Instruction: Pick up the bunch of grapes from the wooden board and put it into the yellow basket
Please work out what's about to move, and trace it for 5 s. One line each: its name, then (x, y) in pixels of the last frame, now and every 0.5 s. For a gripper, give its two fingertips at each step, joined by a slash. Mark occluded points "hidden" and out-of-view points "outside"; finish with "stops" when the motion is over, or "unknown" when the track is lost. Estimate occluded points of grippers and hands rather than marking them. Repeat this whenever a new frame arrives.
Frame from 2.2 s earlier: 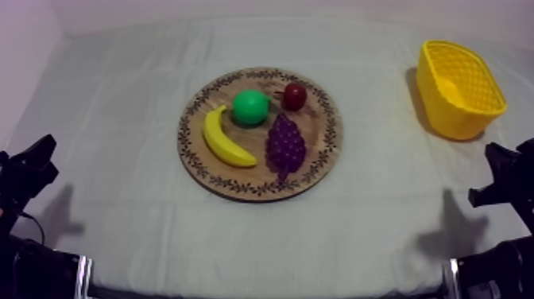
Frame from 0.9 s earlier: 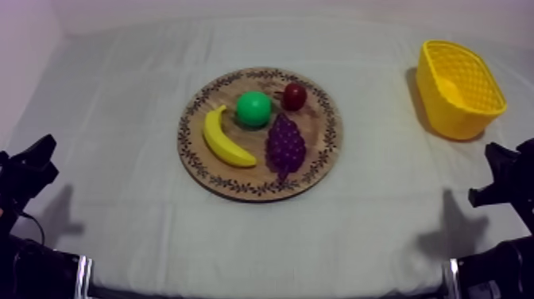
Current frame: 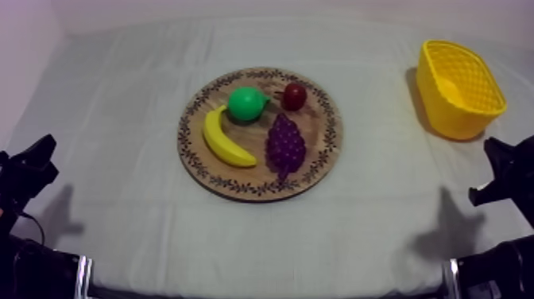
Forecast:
robot's right gripper: (492, 146)/(493, 146) (494, 88)/(494, 87) (449, 18)/(449, 17) outside outside (276, 44)/(276, 44) (253, 62)/(310, 45) (255, 100)/(315, 79) (260, 130)/(312, 111) (263, 146)/(312, 127) (266, 143)/(298, 130)

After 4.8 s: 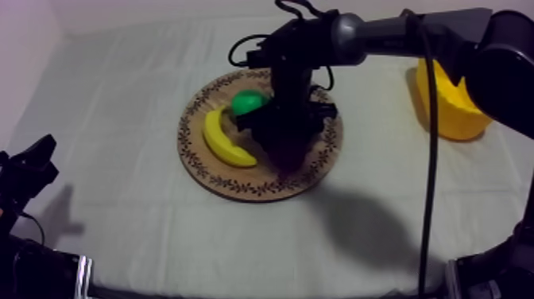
purple bunch of grapes: (287, 147) (294, 132) (371, 79) (449, 25) (486, 59) (462, 81) (458, 91) stops
robot's right gripper: (266, 147)/(303, 132) (273, 127)/(307, 115) (333, 60)/(367, 50) (430, 9)/(461, 8) (467, 44)/(494, 43) (443, 71)/(469, 70) (442, 62)/(479, 60) (492, 31)/(522, 33) (512, 55)/outside (509, 110)/(519, 109) (503, 140)/(504, 140)

